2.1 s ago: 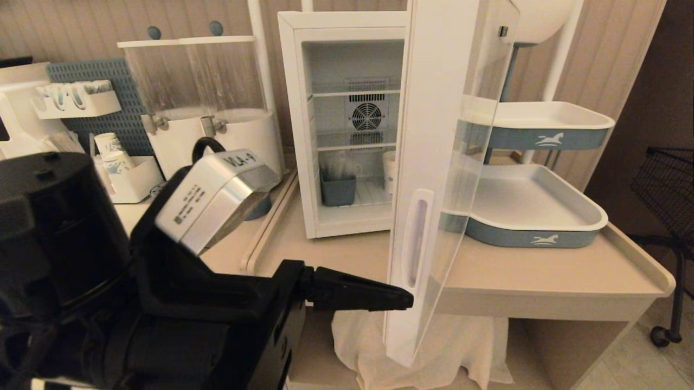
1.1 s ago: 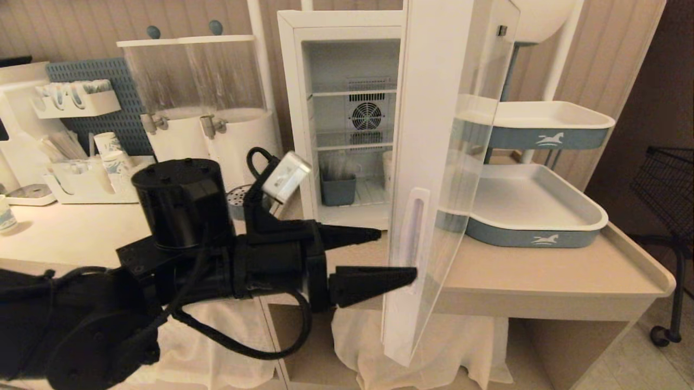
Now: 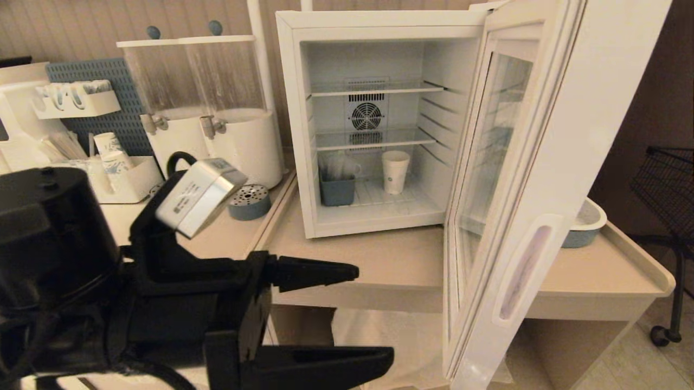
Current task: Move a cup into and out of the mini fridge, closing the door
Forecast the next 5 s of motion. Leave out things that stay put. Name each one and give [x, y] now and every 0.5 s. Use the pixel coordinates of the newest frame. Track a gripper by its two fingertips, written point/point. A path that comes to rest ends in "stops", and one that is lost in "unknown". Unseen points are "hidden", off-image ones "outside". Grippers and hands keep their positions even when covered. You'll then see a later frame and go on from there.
mini fridge glass door: [524, 180] [508, 179] [506, 179] [504, 179] [504, 179] [503, 178] [484, 164] [488, 157] [534, 159] [584, 163] [624, 165]
white paper cup: [396, 172] [396, 172] [396, 172] [396, 172] [396, 172] [396, 172] [392, 165] [398, 161] [423, 160] [455, 159] [485, 158]
robot's left gripper: [356, 262]/[394, 345] [239, 262]/[277, 325] [43, 284]/[72, 301] outside outside outside outside stops

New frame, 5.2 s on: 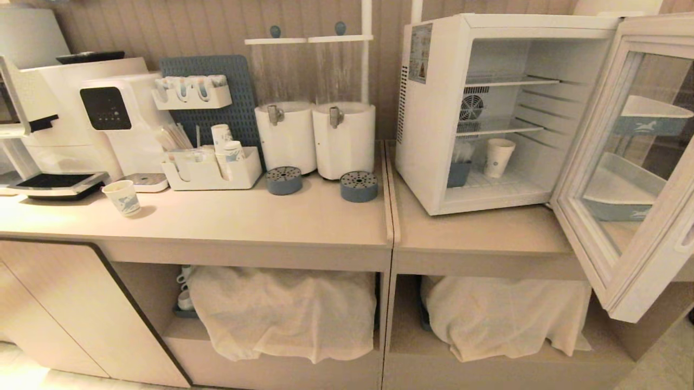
mini fridge glass door: [640, 166] [651, 185] [662, 203] [673, 222] [678, 235] [681, 242] stops
white paper cup: [498, 158] [520, 165] [542, 171] [564, 178] [579, 186] [587, 191] stops
robot's right gripper: outside outside outside outside outside outside outside [590, 240]/[591, 240] [601, 225]/[602, 225] [593, 219]/[594, 219] [586, 220]/[599, 221]

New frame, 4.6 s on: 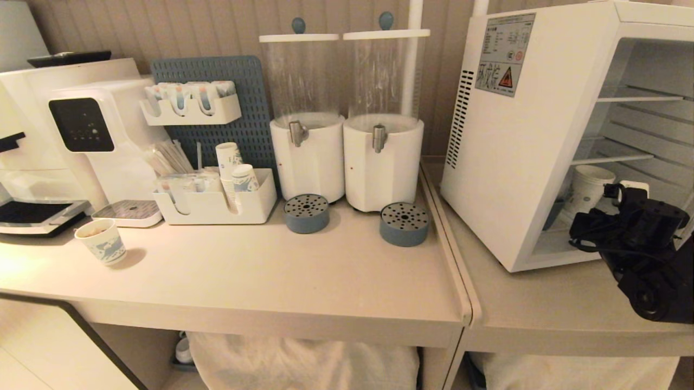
white paper cup: [587, 191] [587, 191] [587, 191] [587, 191] [587, 191] [588, 193] [606, 201] hidden hidden hidden hidden
robot's right gripper: [591, 219]/[593, 219] [583, 218]/[604, 221] [575, 205]/[618, 211] [572, 200]/[622, 206] [565, 199]/[613, 205] [571, 207]/[597, 209] [583, 214]/[613, 217] [612, 233]/[646, 236] [670, 259]/outside outside outside

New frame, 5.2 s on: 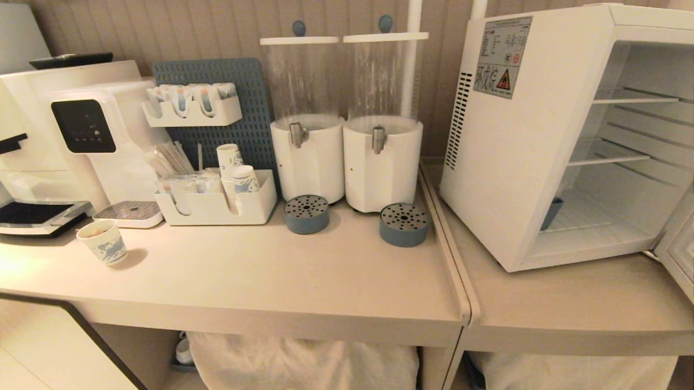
white paper cup: hidden hidden hidden hidden hidden hidden hidden [511, 230] [505, 227] [498, 223] [497, 221]
robot's right gripper: outside outside outside outside outside outside [634, 253]/[660, 253] [533, 256]/[550, 249] [493, 243]/[514, 238] [499, 262]/[500, 262] [505, 267]/[506, 267]

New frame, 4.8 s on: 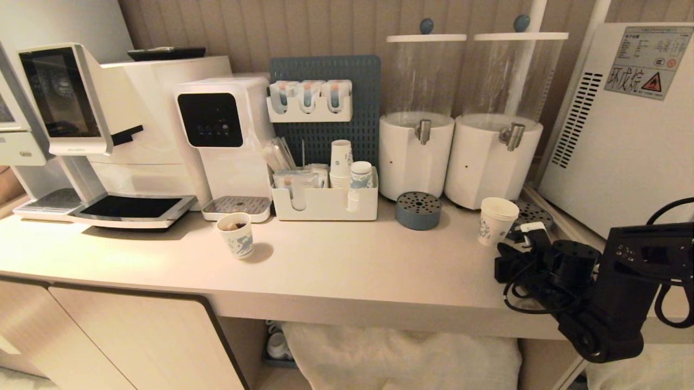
white paper cup: [497, 221] [497, 221] [497, 221] [497, 221] [497, 221] [497, 221] [497, 221] [497, 221] [497, 221] [495, 218] [480, 204]
robot's right gripper: [503, 265]/[504, 265] [502, 270]/[512, 268] [498, 279]/[530, 273] [543, 285]/[555, 283] outside outside outside outside outside outside outside

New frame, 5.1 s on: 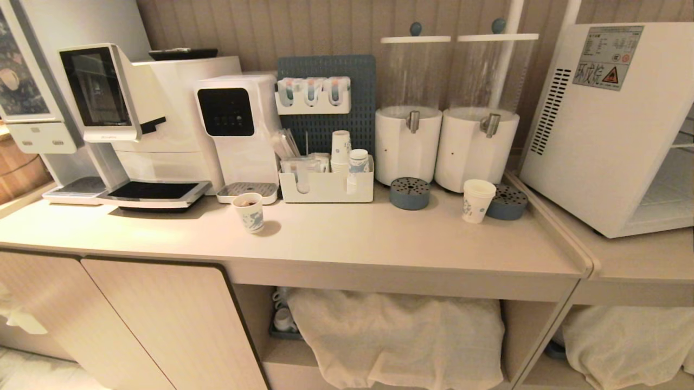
mini fridge glass door: hidden hidden hidden hidden [661, 210] [640, 196] [620, 193] [609, 192] [565, 179] [515, 158] [495, 143]
white paper cup: [477, 202] [452, 200] [416, 201] [379, 202] [343, 203] [306, 204] [275, 205] [262, 205] stops
robot's right gripper: outside outside outside outside outside outside outside outside [626, 262]/[627, 262] [534, 227]/[534, 227] [462, 176]/[463, 176]

